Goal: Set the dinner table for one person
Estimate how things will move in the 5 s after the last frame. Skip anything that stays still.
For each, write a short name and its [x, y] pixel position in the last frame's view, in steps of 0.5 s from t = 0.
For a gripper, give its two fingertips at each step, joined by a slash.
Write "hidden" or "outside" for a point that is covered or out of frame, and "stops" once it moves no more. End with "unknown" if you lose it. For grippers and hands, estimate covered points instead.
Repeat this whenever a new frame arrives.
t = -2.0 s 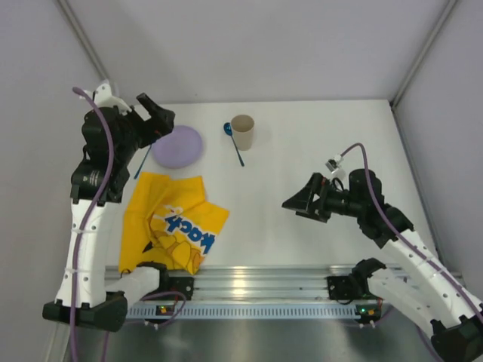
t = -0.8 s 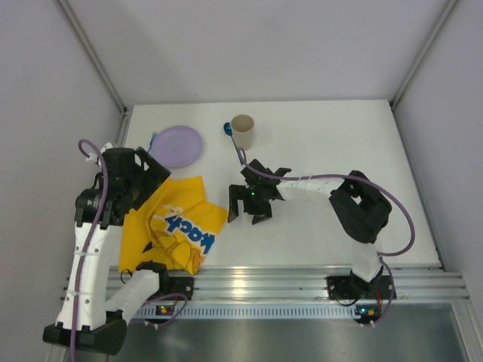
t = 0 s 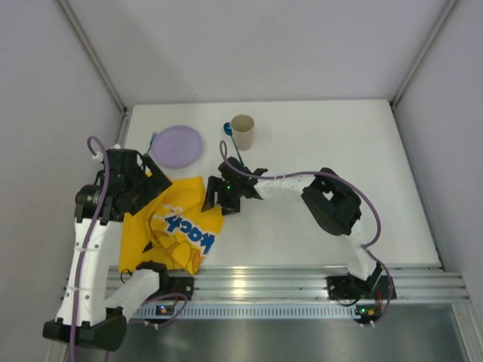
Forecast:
yellow Pikachu placemat: [168, 222] [177, 220] [222, 210] [248, 211] [249, 213] [251, 212] [253, 212] [255, 222] stops
robot's left gripper: [147, 201]/[169, 183] [149, 204]/[170, 187] [148, 210]/[169, 191] [171, 245]/[187, 229] [194, 244]/[210, 233] [216, 232]/[216, 232] [190, 228]/[190, 228] [177, 241]/[189, 227] [180, 226]/[195, 213] [193, 202]/[203, 195] [200, 198]/[204, 195]
robot's right gripper: [202, 211]/[219, 215] [233, 219]/[233, 219] [289, 186]/[289, 186] [313, 218]/[314, 218] [305, 222]/[305, 222] [307, 221]/[307, 221] [337, 225]/[337, 225] [334, 240]/[342, 246] [329, 189]/[346, 204] [290, 167]/[303, 176] [266, 179]/[272, 182]

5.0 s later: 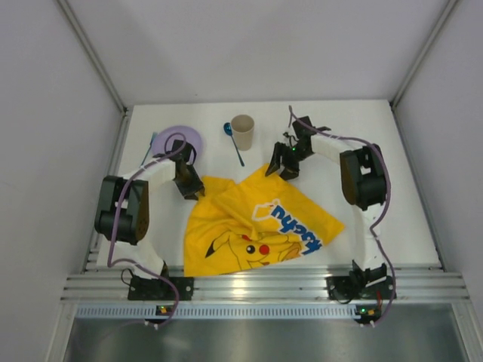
yellow Pikachu placemat: [254, 224] [254, 225] [259, 220] [259, 214] stops
purple plate: [177, 146] [177, 146] [177, 146] [177, 146] [177, 146] [177, 146] [177, 146] [177, 146] [186, 142] [226, 168] [238, 188]
robot's left gripper: [198, 198]/[204, 195] [198, 197]/[198, 197] [183, 197]/[183, 197] [185, 178]/[185, 178] [177, 185]/[190, 179] [156, 171]/[172, 158] [156, 176]/[168, 162] [163, 171]/[171, 162] [169, 157]/[169, 157] [196, 157]/[196, 157] [215, 210]/[232, 206]
robot's right gripper: [266, 176]/[276, 181] [284, 186]/[285, 186] [315, 182]/[315, 182] [322, 180]/[322, 180] [318, 171]/[328, 177] [328, 171]/[344, 180] [327, 186]/[344, 195] [328, 175]/[345, 183] [283, 149]/[300, 154] [257, 125]/[272, 132] [247, 120]/[261, 127]

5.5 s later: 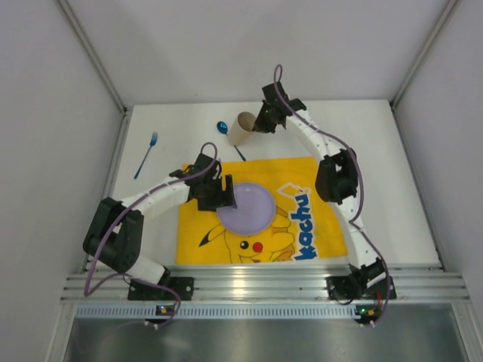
beige cup: [242, 128] [267, 124] [292, 147] [305, 160] stops
blue spoon: [230, 139] [230, 139] [230, 139] [230, 139] [230, 139] [229, 139] [228, 139] [221, 138] [205, 120] [241, 131] [267, 152]
robot's left gripper: [217, 209]/[236, 206] [209, 189]/[231, 185] [200, 180]/[223, 173] [193, 177]/[216, 166] [205, 148]/[225, 139] [217, 143]/[232, 137] [223, 139]/[227, 138] [221, 139]/[221, 139] [200, 124]/[200, 124] [231, 111]/[231, 111] [266, 157]/[266, 157]
robot's right gripper: [253, 130]/[254, 130] [289, 122]/[290, 122] [316, 155]/[317, 155] [309, 156]/[329, 160] [315, 138]/[343, 146] [331, 159]/[360, 167] [330, 169]/[360, 176] [333, 170]/[363, 176] [327, 148]/[357, 153] [283, 145]/[302, 153] [269, 156]/[278, 164]

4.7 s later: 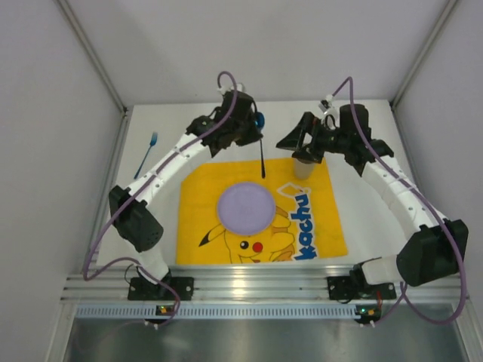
blue spoon: [261, 140] [268, 153] [269, 157] [283, 177] [302, 205] [305, 213] stops
blue fork: [147, 153] [147, 153] [147, 153] hidden hidden hidden hidden [147, 153] [148, 153] [166, 157] [193, 180]
robot's left gripper: [258, 135]/[258, 135] [266, 157]/[266, 157] [267, 150]/[267, 150] [256, 152]/[283, 144] [169, 161]/[193, 149] [153, 153]/[174, 144] [131, 142]/[151, 133] [143, 160]/[161, 152] [148, 148]/[148, 148] [154, 158]/[154, 158] [190, 177]/[190, 177]
robot's right gripper: [276, 145]/[291, 154] [267, 167]/[277, 174] [270, 176]/[277, 181] [276, 181]/[276, 181] [304, 219]/[304, 219] [305, 234]/[316, 238] [314, 214]/[334, 220] [319, 219]/[340, 225] [320, 217]/[341, 221] [317, 206]/[337, 210] [315, 194]/[341, 199]

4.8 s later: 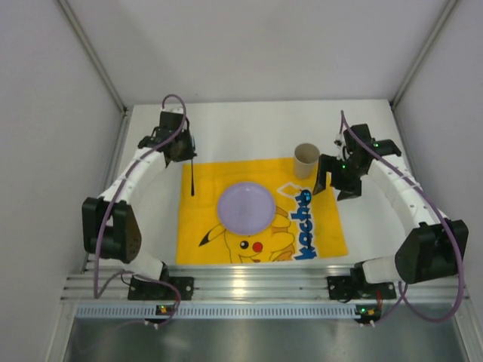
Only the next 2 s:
blue fork: [192, 164] [197, 212] [204, 218] stops
robot's left gripper: [190, 156]/[190, 156] [197, 203]/[197, 203] [185, 204]/[208, 198] [164, 168]/[192, 161] [154, 165]/[183, 158]
robot's right gripper: [315, 193]/[338, 198] [320, 209]/[347, 214] [322, 213]/[349, 219] [339, 209]/[365, 215] [334, 221]/[358, 225]

